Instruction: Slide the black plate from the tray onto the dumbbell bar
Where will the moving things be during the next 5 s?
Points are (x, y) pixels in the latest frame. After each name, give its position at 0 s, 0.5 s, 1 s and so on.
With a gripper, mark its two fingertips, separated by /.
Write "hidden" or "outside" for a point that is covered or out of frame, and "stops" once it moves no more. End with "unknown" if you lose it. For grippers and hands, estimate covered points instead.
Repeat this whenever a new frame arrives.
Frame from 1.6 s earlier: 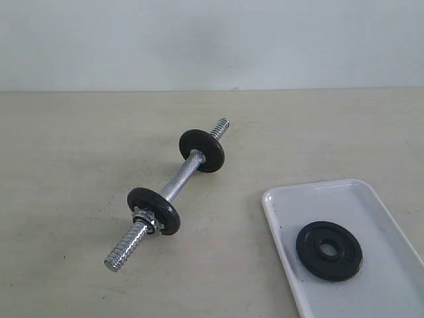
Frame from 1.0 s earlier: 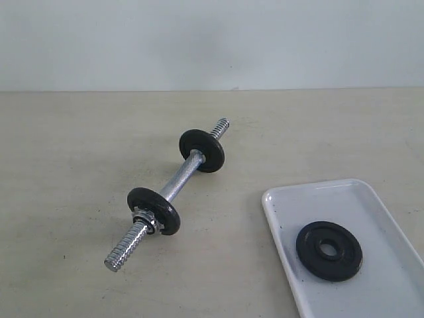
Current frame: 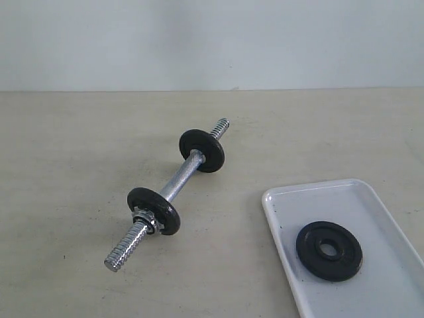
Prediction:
robot's left gripper: outside outside outside outside outside outside (17, 57)/(25, 59) (59, 117)/(66, 118) (161, 111)/(194, 127) (168, 148)/(198, 168) (169, 150)/(198, 170)
robot's right gripper: outside outside outside outside outside outside (380, 41)/(380, 41) (402, 128)/(402, 128) (371, 133)/(401, 132) (364, 127)/(404, 129) (364, 126)/(403, 129)

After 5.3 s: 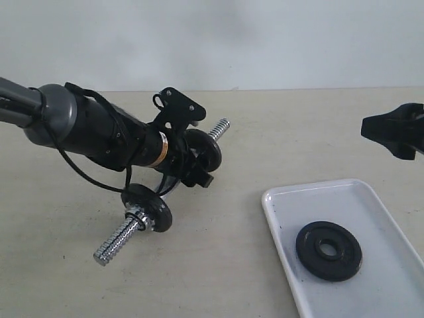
chrome dumbbell bar with plates: (169, 186) (169, 186) (169, 184) (166, 181) (171, 182) (180, 186) (184, 192) (184, 198) stops
robot's left gripper: (170, 155)/(199, 176) (171, 160)/(200, 181) (171, 160)/(197, 179) (180, 167)/(196, 179) (192, 175)/(201, 183) (210, 167)/(219, 176) (209, 178)/(217, 188) (214, 182)/(222, 193) stops
robot's right gripper: (364, 126)/(403, 129) (364, 126)/(403, 129) (364, 126)/(403, 129) (365, 126)/(405, 129) (365, 126)/(405, 129) (365, 126)/(405, 129) (364, 129)/(404, 130) (318, 155)/(347, 147) (299, 194)/(326, 190) (228, 64)/(245, 65) (276, 24)/(303, 10)

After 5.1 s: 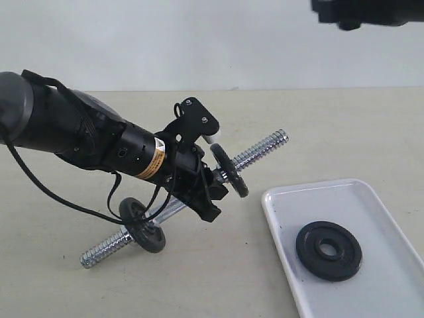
robot's right gripper: outside outside/(348, 2) outside outside outside (357, 25)/(383, 26) (306, 115)/(324, 119) (178, 66)/(191, 66) (217, 26)/(244, 5) outside outside

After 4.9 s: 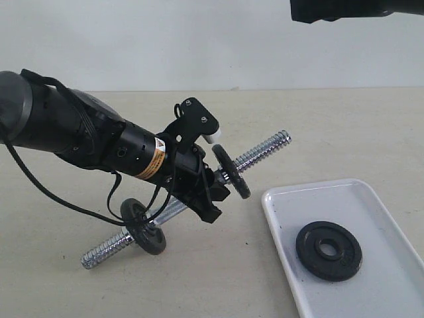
robot's right gripper: outside outside outside outside outside outside (322, 14)/outside (356, 107)/(389, 96) (330, 216)/(372, 200) (299, 234)/(360, 217) (301, 261)/(365, 252)

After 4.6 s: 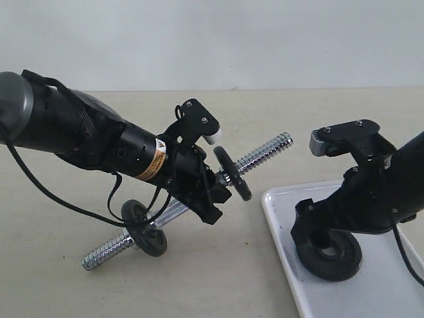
black weight plate: (329, 251) (334, 251) (339, 251) (343, 251) (344, 251) (345, 252) (346, 252) (346, 252) (346, 252) (346, 251) (336, 246)
robot's right gripper: (299, 234)/(360, 217) (301, 258)/(364, 250) (306, 252)/(371, 247) (317, 257)/(384, 252) (319, 261)/(387, 257) (318, 263)/(387, 260) (317, 261)/(385, 258) (316, 261)/(385, 259) (316, 261)/(384, 259) (320, 261)/(379, 259) (310, 252)/(364, 242)

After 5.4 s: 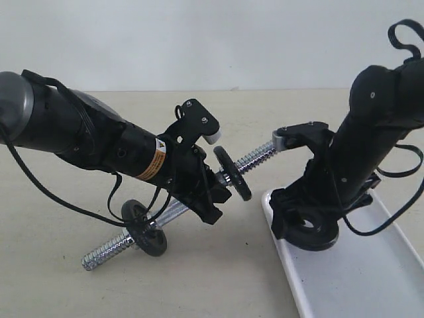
black weight plate: (308, 226) (354, 164) (353, 136) (354, 121) (349, 126) (324, 130) (313, 121) (299, 114) (274, 120) (262, 134) (250, 147)
chrome dumbbell bar with plates: (188, 201) (184, 197) (186, 202) (189, 201) (197, 189) (203, 179) (204, 165) (206, 154) (206, 157) (204, 165) (203, 173)
robot's left gripper: (218, 186)/(225, 197) (212, 183)/(220, 192) (218, 190)/(224, 202) (219, 194)/(223, 208) (228, 175)/(232, 188) (234, 170)/(238, 184) (236, 132)/(241, 149) (237, 132)/(241, 148) (237, 132)/(241, 149) (230, 126)/(236, 142) (227, 153)/(233, 167)
robot's right gripper: (282, 231)/(330, 218) (328, 164)/(375, 162) (328, 117)/(356, 127) (337, 112)/(365, 124) (330, 121)/(358, 127) (310, 131)/(333, 136) (297, 105)/(314, 118) (292, 104)/(311, 120) (265, 111)/(285, 122) (265, 57)/(289, 57) outside

